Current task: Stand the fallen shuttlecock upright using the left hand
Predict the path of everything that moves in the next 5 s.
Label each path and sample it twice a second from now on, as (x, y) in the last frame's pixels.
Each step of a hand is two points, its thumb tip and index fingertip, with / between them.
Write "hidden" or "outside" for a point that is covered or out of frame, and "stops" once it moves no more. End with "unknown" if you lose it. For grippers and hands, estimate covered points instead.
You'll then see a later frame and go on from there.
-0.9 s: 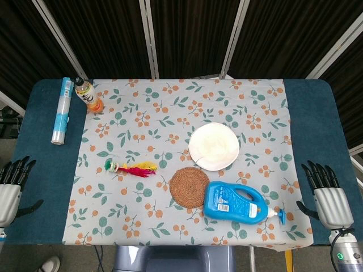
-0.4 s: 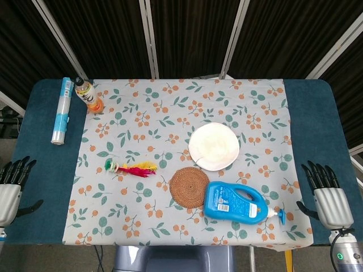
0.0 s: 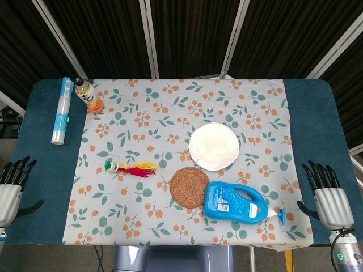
red and yellow feathered shuttlecock: (132, 168) (132, 168) (132, 168) (132, 168) (132, 168) (132, 168) (132, 168) (132, 167) (135, 159) stops
left robot hand: (43, 201)/(36, 160) (61, 184)/(64, 161) (111, 165)/(112, 159) (134, 167)/(137, 160) (139, 170)/(141, 164) (144, 173)/(147, 167) (146, 171)/(148, 168) (147, 169)/(148, 166) (141, 157)/(144, 155) (130, 152)/(133, 152) (125, 153)/(128, 152)

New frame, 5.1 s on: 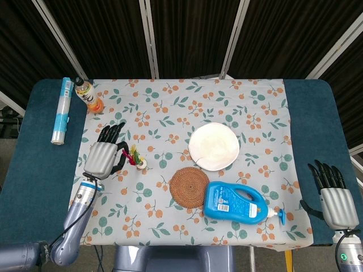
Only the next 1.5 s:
red and yellow feathered shuttlecock: (135, 158) (126, 161) (124, 158) (121, 159)
left robot hand: (124, 153)/(127, 152) (118, 156)/(120, 155) (115, 155)/(119, 134) (111, 155)/(112, 124)

